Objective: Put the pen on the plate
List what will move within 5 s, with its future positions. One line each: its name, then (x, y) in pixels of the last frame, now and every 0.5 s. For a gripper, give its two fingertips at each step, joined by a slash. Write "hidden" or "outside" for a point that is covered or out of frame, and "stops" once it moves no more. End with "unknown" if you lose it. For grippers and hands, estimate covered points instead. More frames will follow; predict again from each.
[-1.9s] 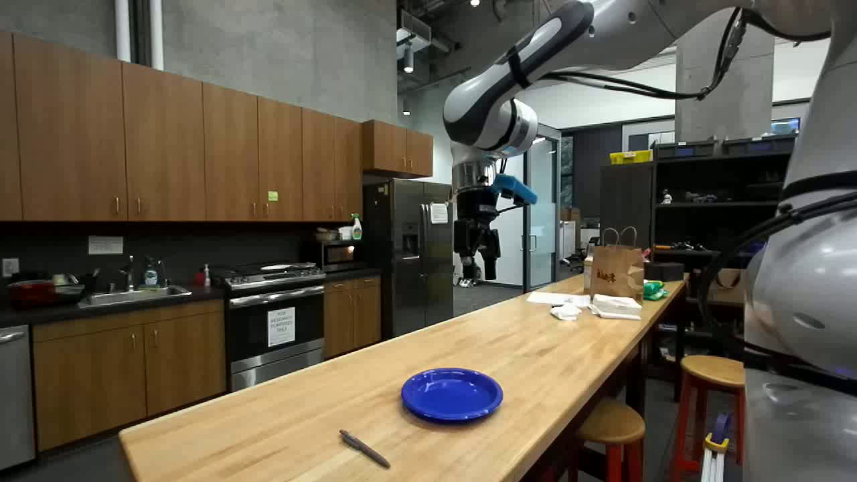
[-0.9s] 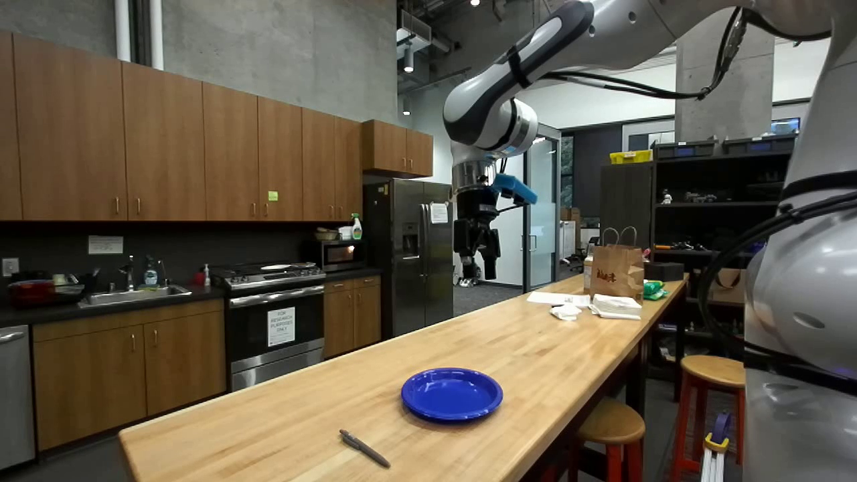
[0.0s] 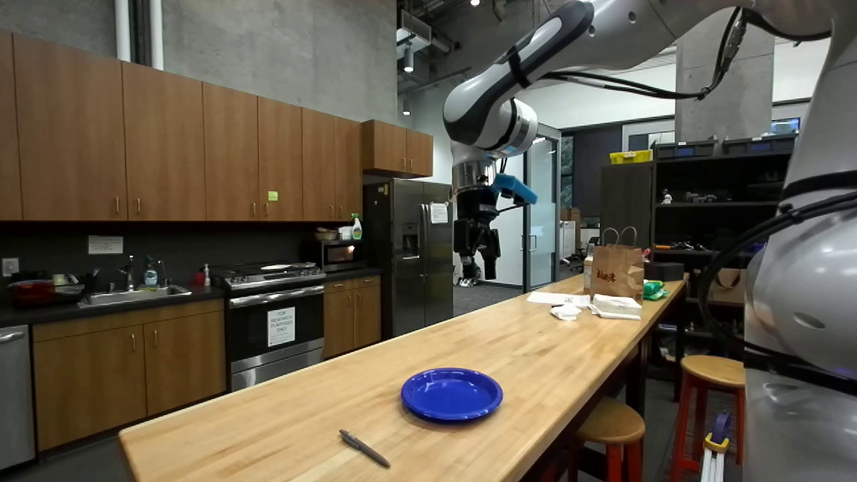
gripper: (490, 280)/(470, 279) (488, 281)/(469, 281) (478, 294)/(460, 296) (453, 322)/(432, 329) (422, 355)/(394, 364) (416, 371)/(386, 384) (409, 381)/(376, 396) (406, 386)/(372, 401) (410, 388)/(374, 405) (412, 396)/(376, 415) (412, 409)/(376, 430)

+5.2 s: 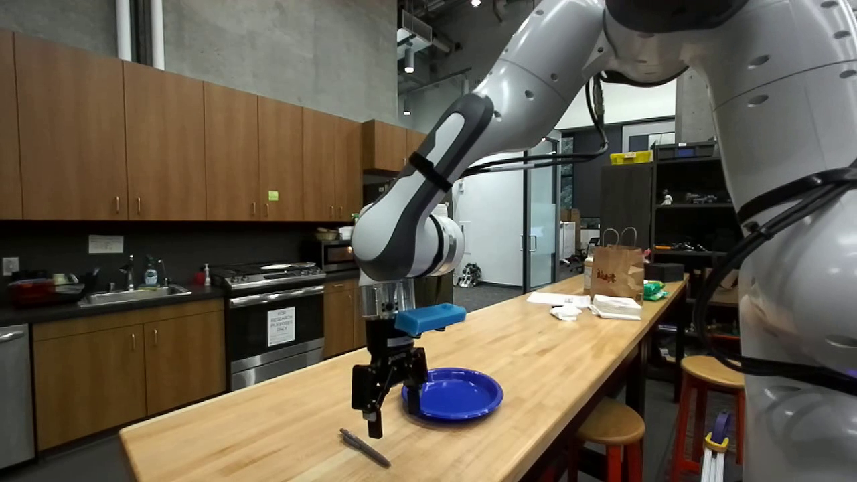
gripper: (413, 415)/(378, 436) (412, 420)/(377, 442) (407, 415)/(373, 437) (408, 417)/(374, 440) (411, 433)/(377, 457) (405, 437)/(371, 462) (402, 437)/(367, 462) (402, 439)/(367, 464) stops

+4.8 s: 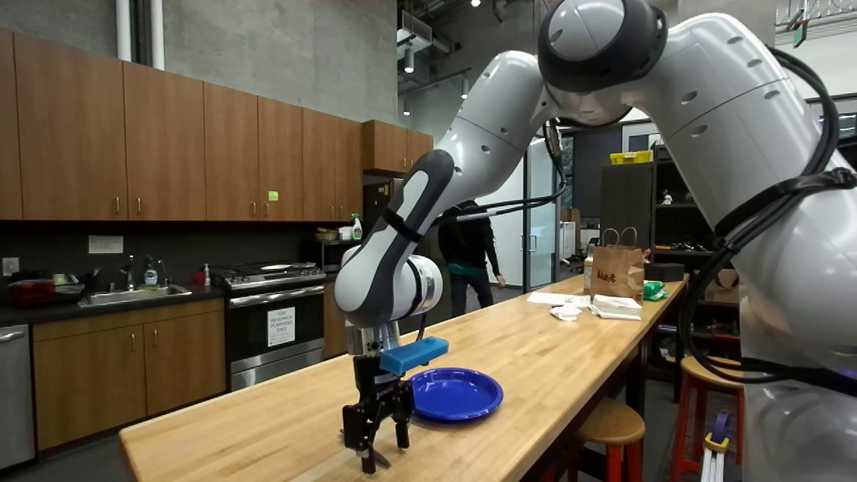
dark grey pen: (364, 449) (364, 448) (364, 445) (372, 437) (369, 439) (368, 435) (371, 429) (374, 432) (380, 445) stops
gripper: (402, 446)/(371, 469) (402, 448)/(374, 469) (401, 450)/(391, 456) (399, 451)/(396, 453) (395, 450)/(392, 453) (395, 436)/(392, 438) (400, 422)/(397, 424) (402, 405)/(398, 407) (401, 388)/(395, 391) (411, 397)/(388, 410) (409, 414)/(376, 436)

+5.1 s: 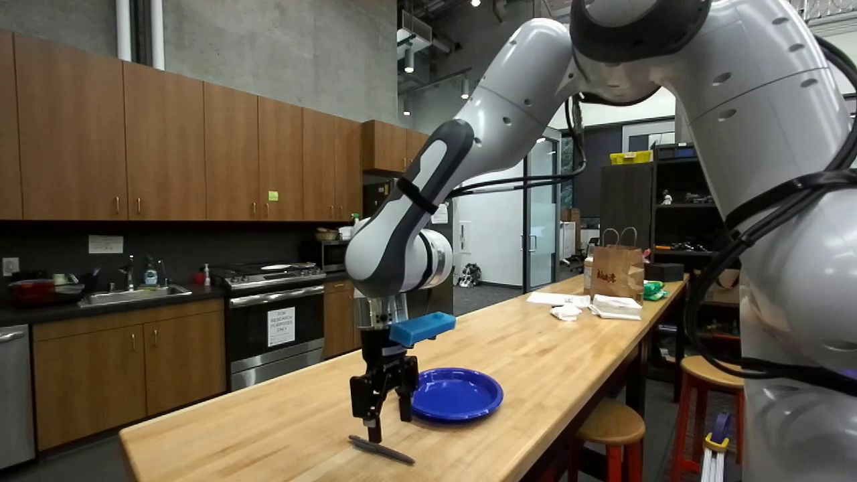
dark grey pen: (382, 449) (382, 449) (382, 449) (382, 449) (382, 449) (382, 445) (382, 442) (379, 438) (364, 432) (366, 422) (375, 405)
gripper: (406, 419)/(377, 439) (403, 420)/(375, 440) (404, 420)/(373, 441) (407, 426)/(376, 447) (406, 444)/(379, 465) (406, 443)/(393, 453) (406, 443)/(402, 446) (394, 444)/(391, 447) (379, 441)/(375, 444) (380, 436)/(376, 439) (393, 402)/(389, 404)

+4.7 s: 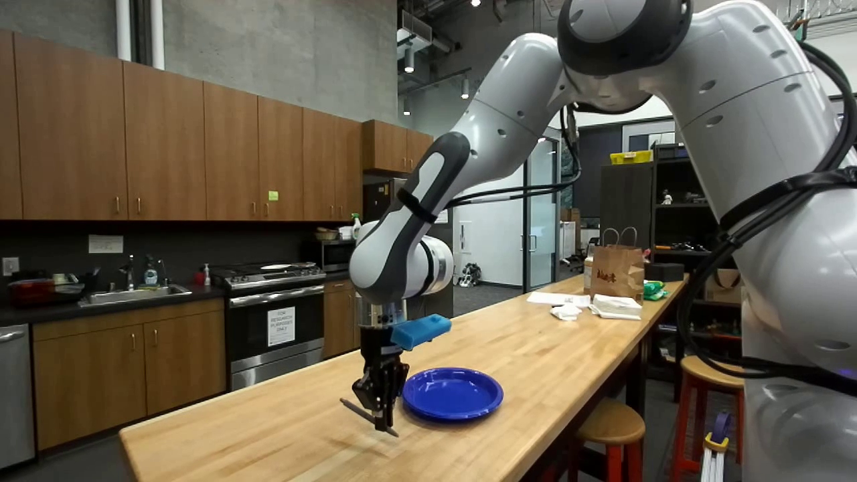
dark grey pen: (368, 416) (381, 394) (394, 372) (410, 381) (411, 376) (413, 374) (420, 386) (426, 398) stops
gripper: (385, 426)/(382, 429) (398, 383)/(394, 385) (408, 382)/(405, 383) (424, 390)/(421, 391) (425, 384)/(422, 385) (427, 380)/(424, 381) (433, 376)/(428, 378) (435, 375)/(425, 380) (426, 392)/(404, 403) (432, 387)/(405, 400) (426, 378)/(397, 391)

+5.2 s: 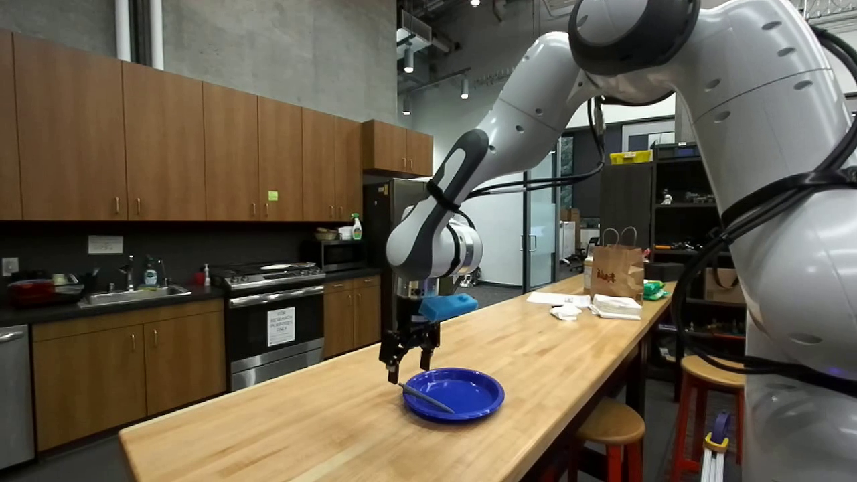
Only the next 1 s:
gripper: (424, 370)/(395, 382) (439, 348)/(412, 359) (447, 343)/(421, 354)

